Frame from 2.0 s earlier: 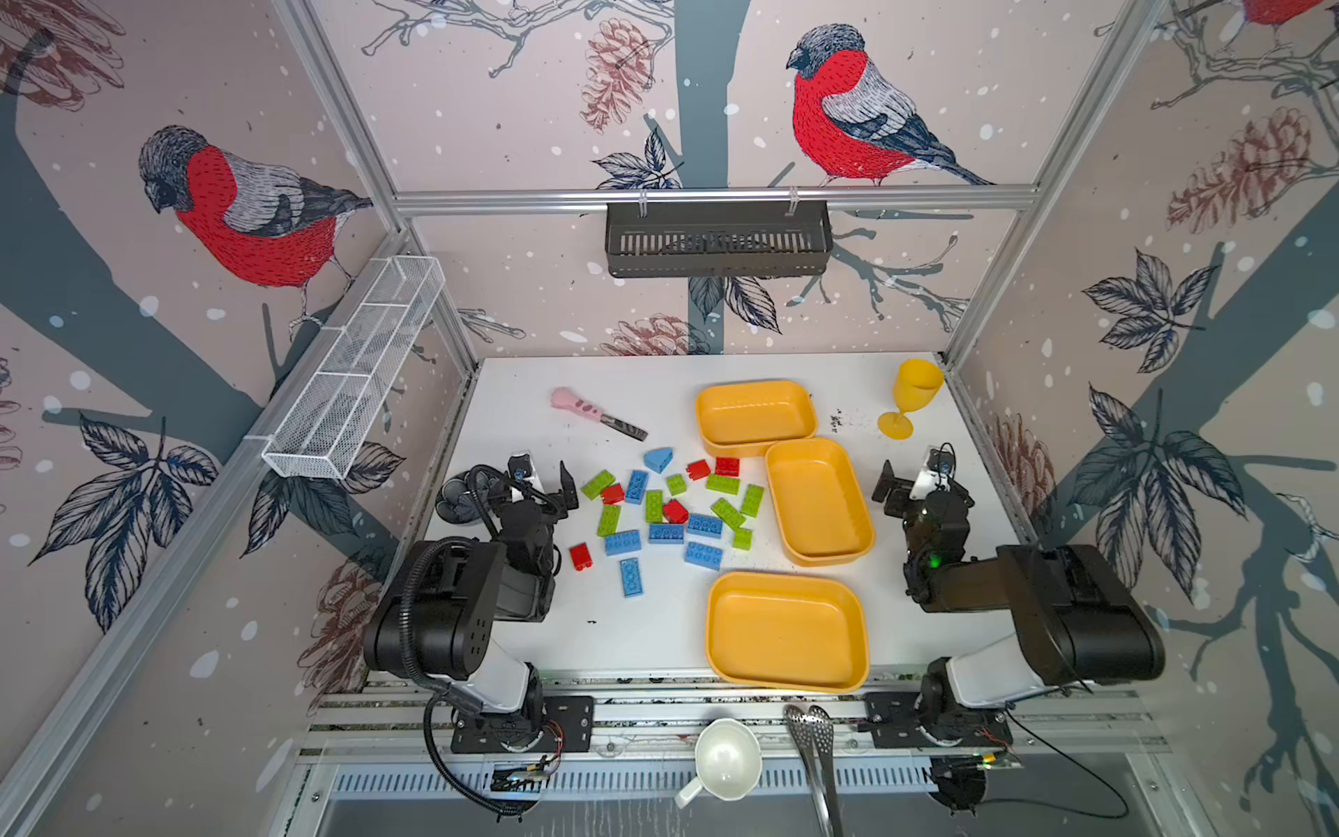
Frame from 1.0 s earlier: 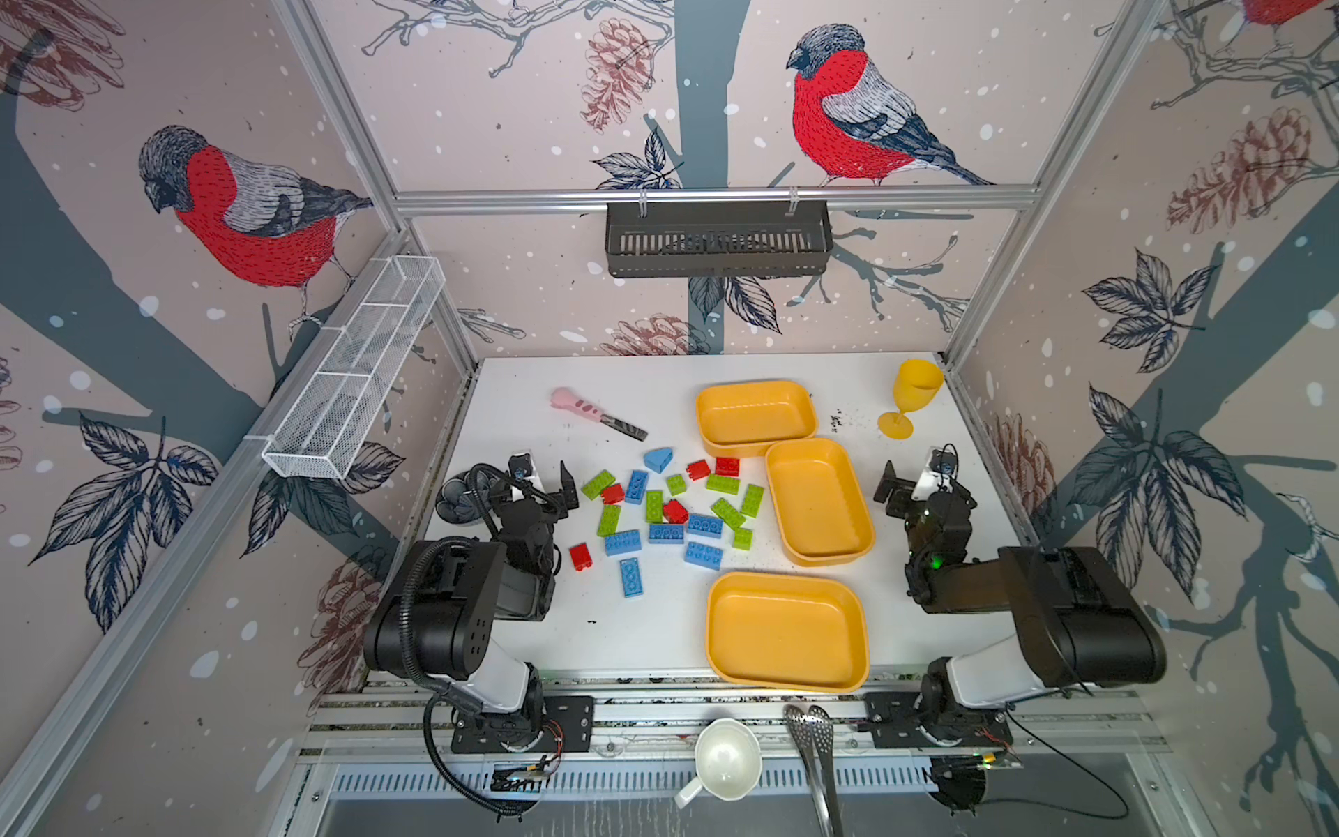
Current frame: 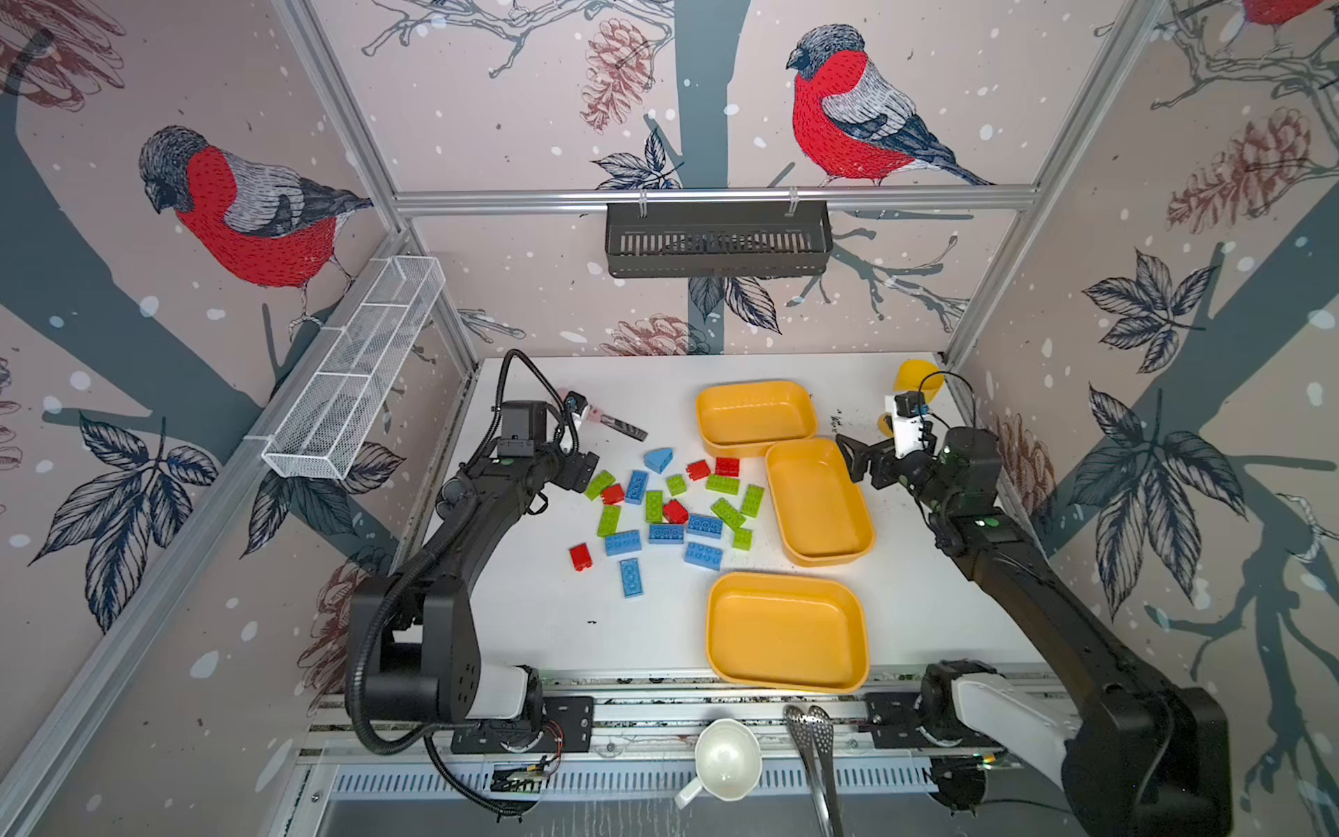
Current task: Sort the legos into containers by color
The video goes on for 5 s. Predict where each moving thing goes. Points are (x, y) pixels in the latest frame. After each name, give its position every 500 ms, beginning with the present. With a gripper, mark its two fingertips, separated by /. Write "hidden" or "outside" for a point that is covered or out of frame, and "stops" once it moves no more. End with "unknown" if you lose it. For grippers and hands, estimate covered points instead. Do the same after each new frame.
long green lego brick: (598, 483) (598, 483) (598, 483) (598, 478) (665, 417) (726, 404) (726, 423) stops
robot's left gripper: (552, 441)/(593, 461) (568, 470)/(595, 489) (582, 477)/(601, 492) (592, 473)/(602, 481) (660, 412)/(671, 418) (720, 402)/(734, 409) (675, 407)/(704, 420) (611, 498)/(643, 503) (600, 517)/(624, 519) (605, 507)/(619, 508) (685, 413)/(699, 414)
robot's right gripper: (839, 437)/(884, 418) (810, 470)/(848, 443) (815, 479)/(854, 452) (816, 483)/(856, 456) (819, 467)/(858, 444) (822, 462)/(861, 440) (821, 463)/(859, 440) (807, 475)/(842, 450) stops

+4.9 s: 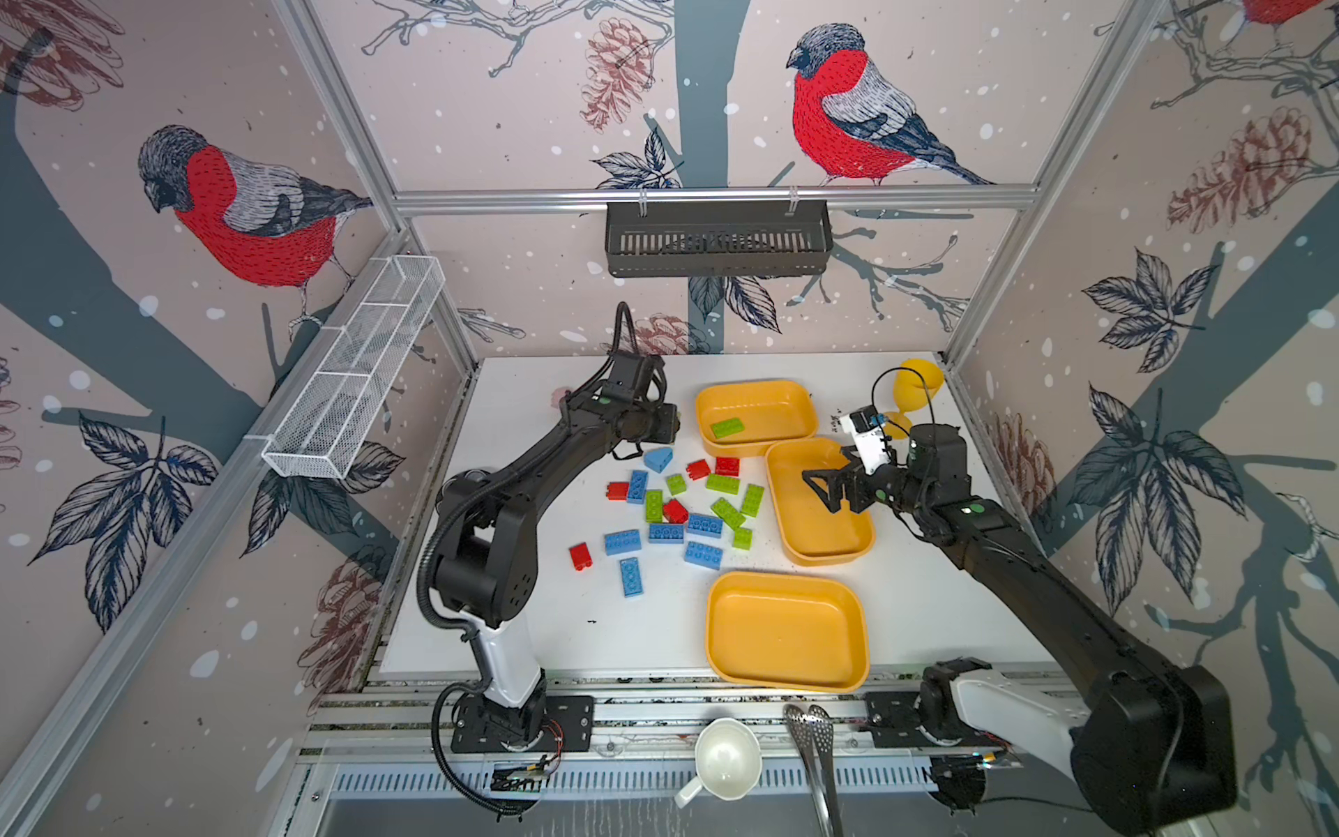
small red lego brick: (580, 557) hidden hidden (580, 557) (580, 557) hidden hidden hidden hidden (785, 477) (785, 477)
robot's left gripper: (664, 425)/(678, 426) (731, 393)/(744, 396) (710, 385)/(738, 397) (628, 434)/(664, 442) (579, 519)/(616, 511) (570, 562)/(596, 552) (576, 550)/(593, 544) (654, 464)/(671, 462) (764, 459)/(779, 461) (774, 458)/(804, 463) (704, 434)/(738, 441)
robot's right gripper: (805, 474)/(840, 450) (812, 466)/(849, 444) (816, 466)/(854, 444) (806, 472)/(840, 449) (789, 490)/(819, 463) (789, 496)/(818, 468) (788, 497)/(817, 469) (800, 481)/(834, 458) (826, 464)/(862, 450) stops

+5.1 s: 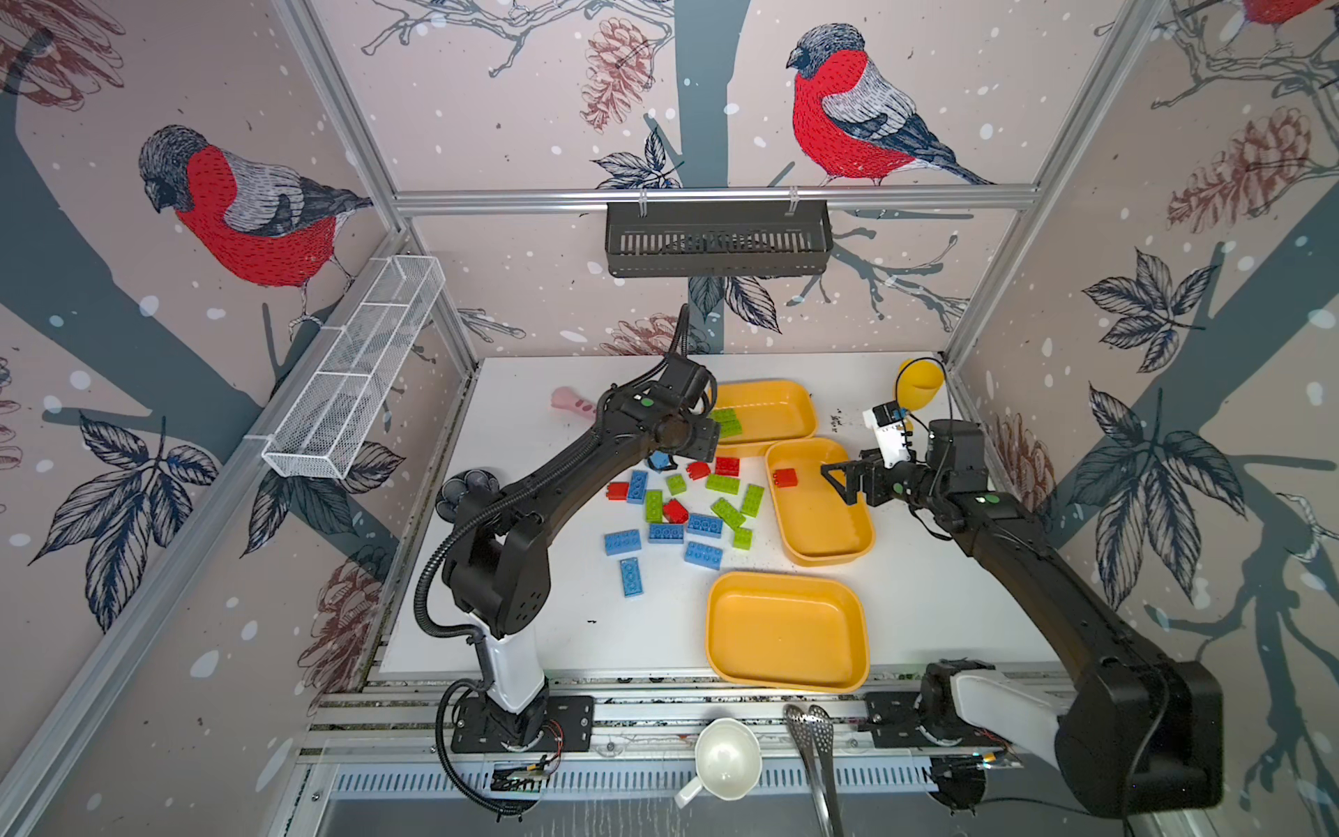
small red lego brick: (617, 492) (617, 492) hidden hidden hidden (611, 475) (634, 455) (739, 450) (793, 481) (795, 504) (795, 504)
robot's left gripper: (679, 437)/(713, 444) (608, 475)/(638, 480) (596, 479)/(622, 493) (595, 483)/(618, 499) (603, 472)/(623, 486) (610, 468)/(622, 475) (623, 439)/(637, 443) (754, 441)/(767, 447) (795, 463)/(813, 471) (735, 445)/(763, 456) (627, 483)/(659, 488)

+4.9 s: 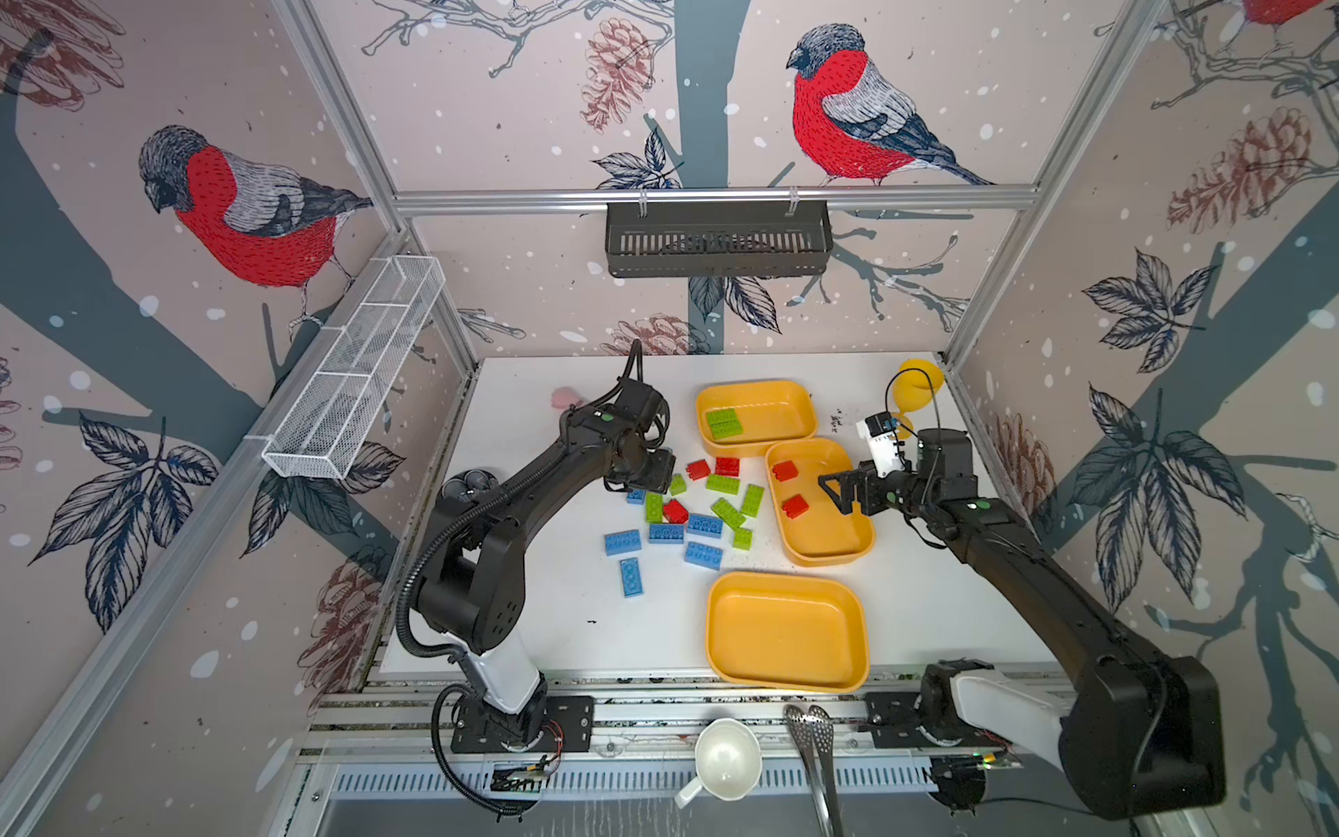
long blue lego brick: (636, 485) (636, 485) (636, 485) hidden hidden hidden (736, 580) (746, 616) (753, 633) stops
robot's left gripper: (638, 476)/(670, 483) (627, 477)/(655, 480) (624, 483)/(647, 486) (621, 487)/(636, 488) (644, 467)/(659, 469) (722, 534)/(733, 544) (732, 578)/(741, 591) (737, 560)/(752, 584) (680, 482)/(706, 499) (646, 456)/(675, 469) (643, 456)/(671, 469)

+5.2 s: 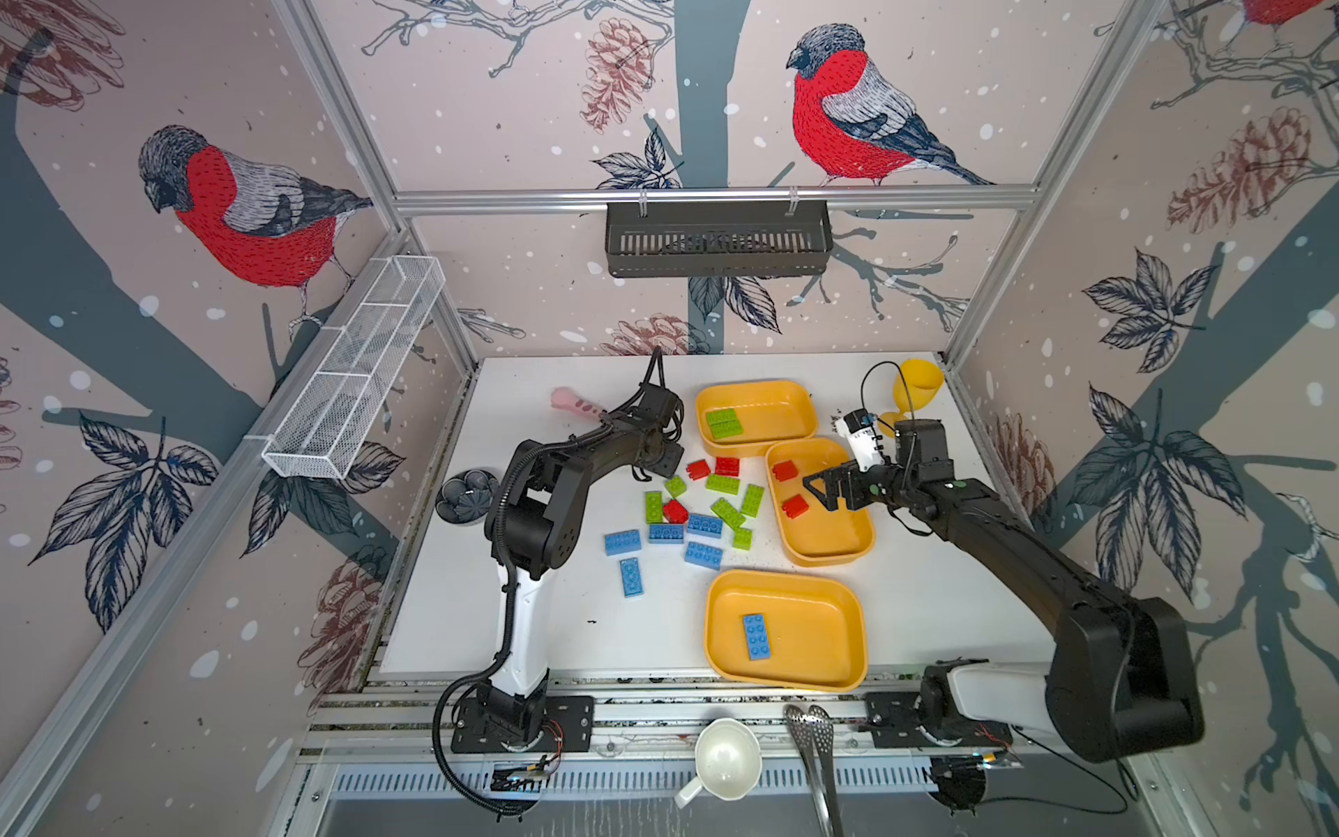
robot's left gripper: (645, 453)/(671, 464) (652, 456)/(669, 463) (689, 456)/(707, 465) (742, 559)/(754, 577) (735, 572)/(752, 602) (667, 513)/(689, 543) (621, 517)/(641, 546) (614, 526)/(631, 551) (615, 533)/(624, 546) (662, 500)/(672, 513) (740, 570)/(749, 585)

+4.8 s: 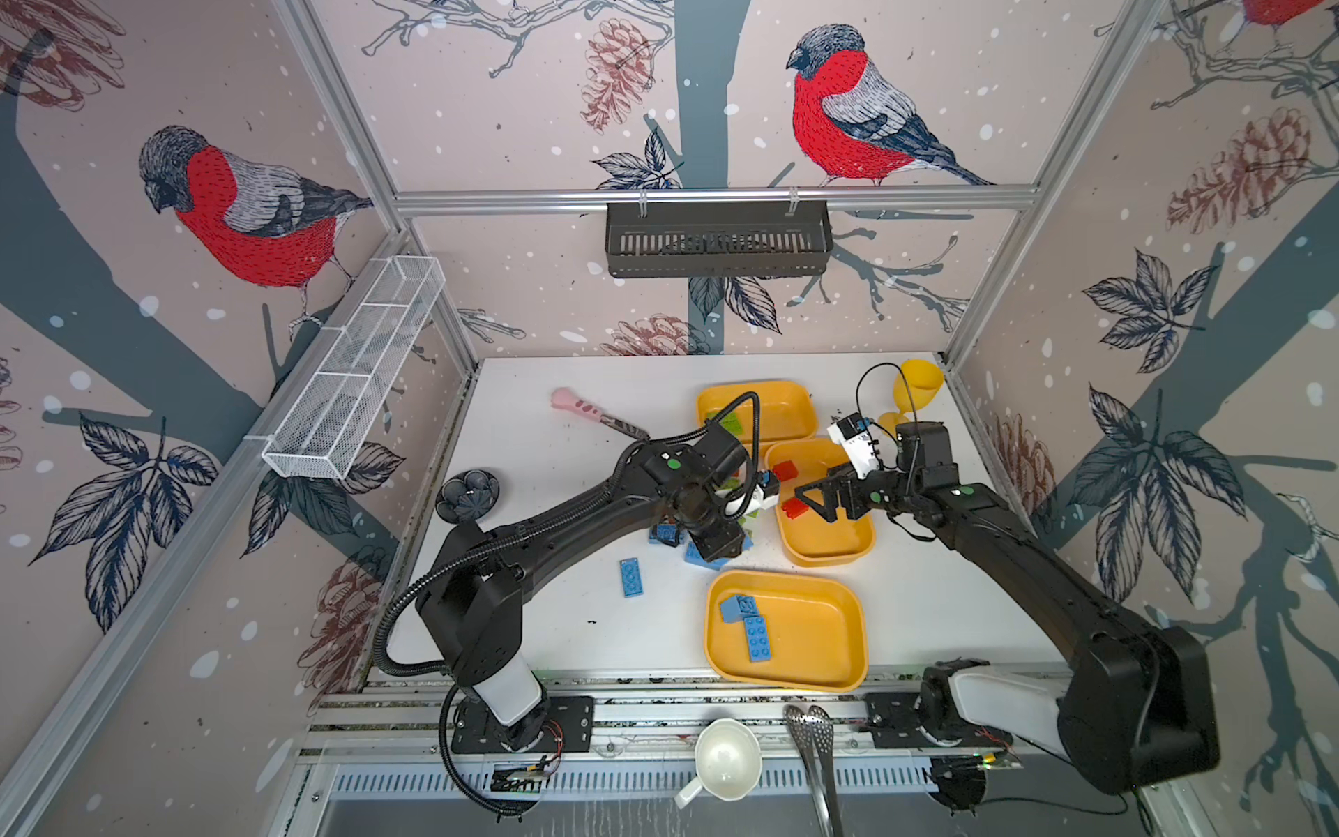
long blue lego brick: hidden (743, 609) (729, 646) (731, 652) stops
long blue lego brick: (630, 575) (630, 575) (630, 575) (630, 575) (630, 575) (635, 567) (642, 555) hidden (743, 607) (743, 620) (743, 624)
robot's left gripper: (727, 536)/(735, 552) (738, 606)/(749, 620) (728, 590)/(750, 615) (646, 536)/(677, 552) (613, 576)/(647, 579) (624, 572)/(643, 573) (670, 525)/(686, 525) (742, 566)/(758, 572) (743, 595)/(760, 603) (736, 590)/(765, 606) (674, 507)/(709, 520)

